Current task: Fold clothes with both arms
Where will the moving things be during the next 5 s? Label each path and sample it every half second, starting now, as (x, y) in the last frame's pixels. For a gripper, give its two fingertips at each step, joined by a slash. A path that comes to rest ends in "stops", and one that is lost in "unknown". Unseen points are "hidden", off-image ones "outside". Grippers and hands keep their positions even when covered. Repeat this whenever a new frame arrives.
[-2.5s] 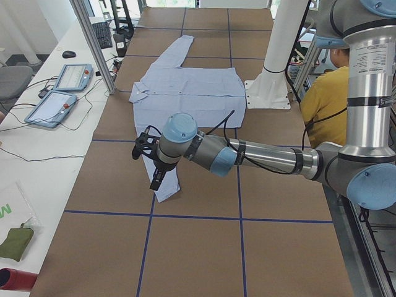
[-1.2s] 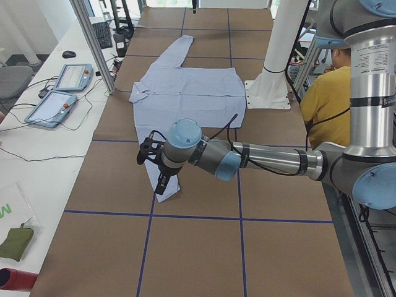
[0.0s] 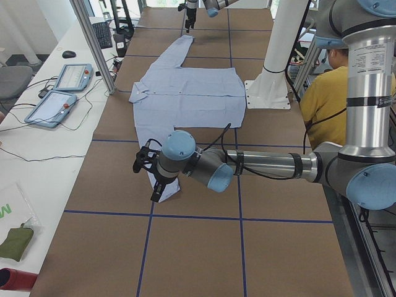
robot's right gripper: (188, 33)/(193, 29) (188, 36)/(193, 31) (190, 37)/(195, 33) (191, 38)/(195, 34) (193, 38)/(194, 37) (190, 36)/(190, 36) (177, 38)/(177, 38) (167, 56)/(167, 56) (159, 76)/(159, 76) (162, 84)/(162, 84) (161, 88)/(161, 88)

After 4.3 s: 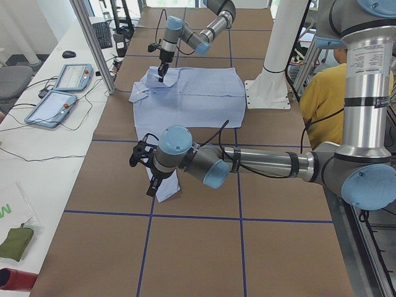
robot's left gripper: (151, 191)/(160, 171) (151, 191)/(160, 170) (151, 191)/(161, 170) (151, 189)/(160, 169) (152, 187)/(160, 167) (149, 197)/(153, 177) (161, 194)/(161, 175) (169, 193)/(168, 178) (173, 196)/(172, 182) (175, 198)/(174, 187) (173, 190)/(173, 190)
robot's right gripper: (161, 82)/(161, 82) (162, 87)/(162, 87) (162, 90)/(162, 90) (162, 94)/(165, 92) (159, 91)/(166, 88) (160, 76)/(167, 74) (162, 65)/(169, 64) stops

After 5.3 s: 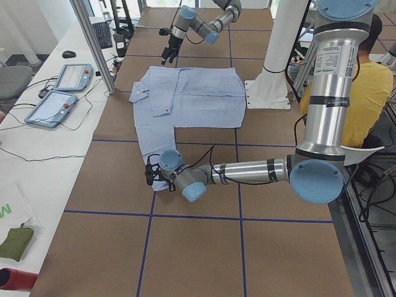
light blue shirt: (181, 109) (183, 105) (185, 102) (187, 98) stops
robot's left gripper: (171, 181)/(171, 181) (158, 137)/(158, 137) (161, 93)/(161, 93) (170, 67)/(170, 67) (178, 65)/(178, 65) (181, 64)/(181, 64) (179, 65)/(179, 58) (185, 68)/(184, 53) (188, 70)/(187, 55) (186, 75)/(186, 60) (185, 82)/(185, 67)
robot's right gripper: (163, 65)/(170, 63) (165, 56)/(171, 54) (170, 45)/(175, 43) (173, 44)/(178, 42) (173, 45)/(178, 42) (174, 42)/(179, 39) (176, 41)/(181, 38) (184, 51)/(190, 49) (204, 61)/(211, 59) (220, 63)/(227, 61) (230, 66)/(237, 64)

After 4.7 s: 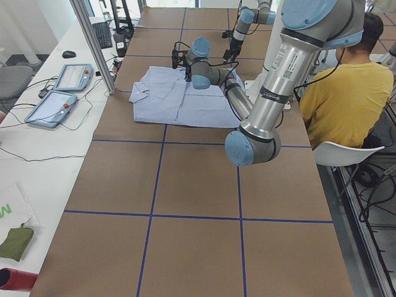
robot's left gripper: (186, 78)/(186, 63) (185, 83)/(185, 68) (185, 83)/(185, 68) (185, 83)/(185, 68) (185, 84)/(184, 69) (188, 88)/(186, 73) (206, 101)/(203, 87) (222, 116)/(217, 103) (237, 125)/(231, 114) (241, 130)/(235, 120) (238, 128)/(235, 122)
robot's right gripper: (225, 64)/(232, 61) (231, 68)/(238, 65) (231, 70)/(238, 67) (231, 70)/(237, 67) (231, 70)/(236, 68) (233, 68)/(233, 68) stops

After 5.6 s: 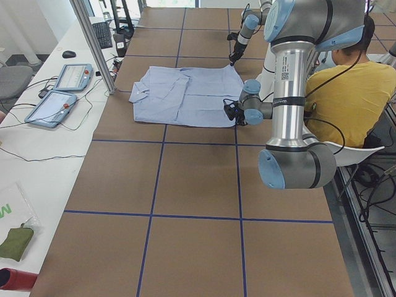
light blue shirt: (187, 97) (184, 94) (177, 94) (172, 93) (167, 93) (165, 93) stops
robot's left gripper: (236, 124)/(236, 124) (232, 106)/(232, 106) (208, 94)/(208, 94) (189, 90)/(188, 90) (168, 92)/(168, 92) (149, 103)/(149, 103) (139, 111)/(139, 111) (136, 116)/(134, 113) (134, 118)/(129, 112) (132, 114)/(128, 107) (133, 114)/(129, 107)
robot's right gripper: (232, 65)/(232, 65) (222, 57)/(222, 57) (208, 51)/(209, 51) (192, 42)/(192, 42) (179, 41)/(179, 41) (171, 44)/(171, 44) (164, 51)/(164, 51) (158, 57)/(158, 57) (147, 53)/(152, 56) (150, 52)/(161, 58) (176, 58)/(186, 62)

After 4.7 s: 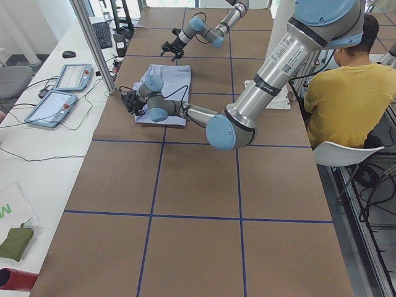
light blue shirt: (163, 95) (163, 95) (163, 95) (166, 94) (180, 90) (194, 85) (210, 82) (217, 80) stops
robot's left gripper: (133, 114)/(128, 107) (134, 116)/(130, 108) (134, 117)/(130, 110) (134, 117)/(130, 110) (134, 114)/(130, 107) (138, 105)/(135, 97) (152, 101)/(148, 93) (179, 112)/(174, 102) (196, 119)/(190, 108) (203, 118)/(198, 108) (204, 115)/(202, 111)
robot's right gripper: (162, 56)/(173, 61) (181, 61)/(191, 64) (181, 64)/(190, 67) (183, 66)/(185, 67) (192, 62)/(192, 62) (225, 62)/(225, 62) (252, 57)/(252, 57) (230, 49)/(237, 49) (203, 43)/(213, 46) (195, 47)/(205, 50) (194, 49)/(204, 52)

